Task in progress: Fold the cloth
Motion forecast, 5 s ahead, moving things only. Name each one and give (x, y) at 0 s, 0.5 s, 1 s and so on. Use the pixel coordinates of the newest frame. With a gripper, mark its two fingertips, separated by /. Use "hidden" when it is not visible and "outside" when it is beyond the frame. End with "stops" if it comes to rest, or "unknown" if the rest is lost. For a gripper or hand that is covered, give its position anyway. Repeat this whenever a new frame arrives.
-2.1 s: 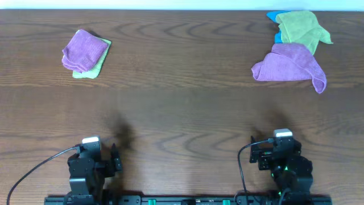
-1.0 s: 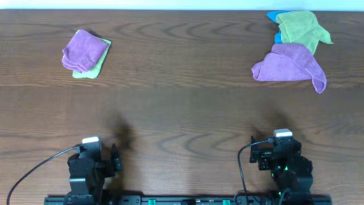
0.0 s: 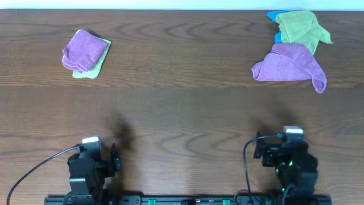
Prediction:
robot's right gripper: (259, 133)/(289, 135) (281, 97)/(315, 106) (293, 64)/(324, 75) (294, 56)/(324, 67) (296, 54)/(323, 64) (292, 67)/(317, 76) (301, 62)/(326, 72) (299, 61)/(319, 69) (298, 62)/(315, 69) (300, 63)/(313, 68) (303, 66)/(308, 68)

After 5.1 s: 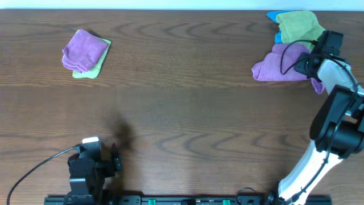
purple cloth with white tag: (290, 65) (290, 66) (284, 72) (246, 92) (216, 99) (202, 94) (188, 88) (182, 86) stops
robot's left gripper: (87, 148)/(115, 145) (87, 148)/(115, 145) (87, 148)/(115, 145) (87, 148)/(115, 145) (87, 148)/(115, 145) (84, 149)/(112, 144) (86, 148)/(114, 144) (97, 146)/(123, 144) (104, 142)/(127, 136) (120, 110)/(139, 99) (139, 116)/(152, 98)
robot's right gripper: (305, 67)/(306, 67) (308, 66)/(308, 66) (302, 61)/(302, 61) (252, 76)/(252, 76) (195, 107)/(195, 107) (180, 117)/(180, 117) (185, 55)/(197, 49) (196, 58)/(225, 45) (201, 76)/(225, 72) (202, 84)/(223, 84) (198, 99)/(216, 100)

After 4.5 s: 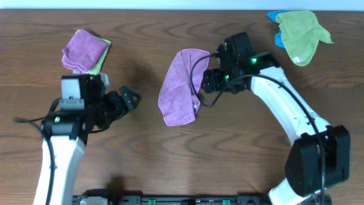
robot's left gripper: (122, 110)/(141, 98) (139, 116)/(153, 97) (148, 114)/(163, 97) (148, 114)/(163, 97) (148, 114)/(163, 97) (148, 114)/(163, 97) (146, 119)/(161, 102) (153, 122)/(165, 107) (158, 121)/(170, 105) (170, 119)/(181, 104) (174, 114)/(175, 113)
robot's right gripper: (202, 86)/(222, 86) (198, 99)/(215, 99) (195, 100)/(209, 101) (191, 101)/(203, 102) (194, 101)/(202, 101) (199, 103)/(199, 103) stops

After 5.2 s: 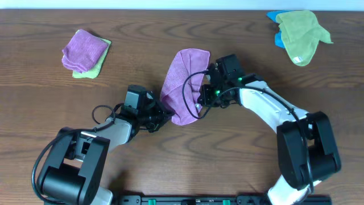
purple cloth with white tag: (184, 87) (189, 79) (191, 79) (191, 73) (187, 48) (187, 31) (187, 32) (189, 50) (190, 65) (189, 74) (188, 81)
robot's left gripper: (174, 114)/(175, 113) (168, 86)/(169, 86) (157, 86)/(157, 86) (154, 67)/(154, 67) (144, 31)/(144, 30) (146, 17)/(146, 16) (147, 20)/(147, 20) (151, 39)/(152, 38) (156, 66)/(156, 65) (154, 86)/(155, 86) (152, 95)/(152, 94)
robot's right gripper: (198, 101)/(198, 101) (209, 90)/(209, 90) (221, 96)/(221, 96) (224, 73)/(224, 73) (224, 40)/(224, 40) (228, 16)/(228, 16) (232, 22)/(232, 22) (234, 47)/(234, 47) (232, 66)/(232, 66) (232, 78)/(232, 78) (232, 96)/(232, 96)

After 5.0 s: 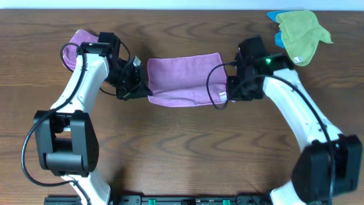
purple cloth with white tag: (188, 81) (186, 95) (186, 100) stops
robot's left gripper: (152, 95)/(152, 94) (152, 119)/(153, 118) (152, 123)/(152, 123) (145, 127)/(159, 120) (137, 127)/(156, 117) (138, 140)/(156, 129) (144, 131)/(158, 120) (151, 122)/(166, 112) (161, 128)/(177, 118) (169, 124)/(169, 124) (160, 119)/(160, 119)
robot's right gripper: (232, 96)/(232, 96) (227, 116)/(227, 116) (227, 129)/(227, 129) (221, 123)/(234, 123) (228, 125)/(241, 126) (230, 124)/(242, 125) (230, 124)/(241, 124) (230, 122)/(241, 123) (230, 122)/(241, 123) (231, 120)/(243, 121) (228, 128)/(242, 130)

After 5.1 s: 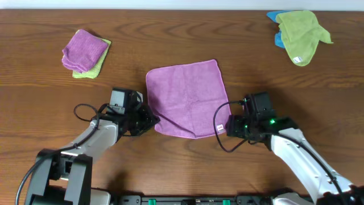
purple cloth with white tag: (187, 99) (186, 99) (185, 99) (185, 99) (185, 100) (185, 101) (186, 106) (186, 105) (185, 101) (183, 96) (181, 90)
robot's left gripper: (160, 119)/(160, 119) (158, 118)/(158, 118) (154, 117)/(155, 116) (154, 117)/(155, 116) (155, 117)/(155, 117) (157, 119)/(157, 119) (159, 126)/(159, 126) (157, 125)/(157, 124) (152, 109)/(152, 109) (148, 95)/(148, 95) (145, 87)/(145, 87)
robot's right gripper: (226, 126)/(241, 129) (222, 121)/(236, 126) (220, 121)/(232, 126) (218, 122)/(230, 127) (219, 121)/(224, 123) (221, 123)/(221, 123) (223, 125)/(223, 125) (223, 122)/(223, 122) (224, 104)/(224, 104) (221, 95)/(221, 95) (219, 84)/(219, 84)

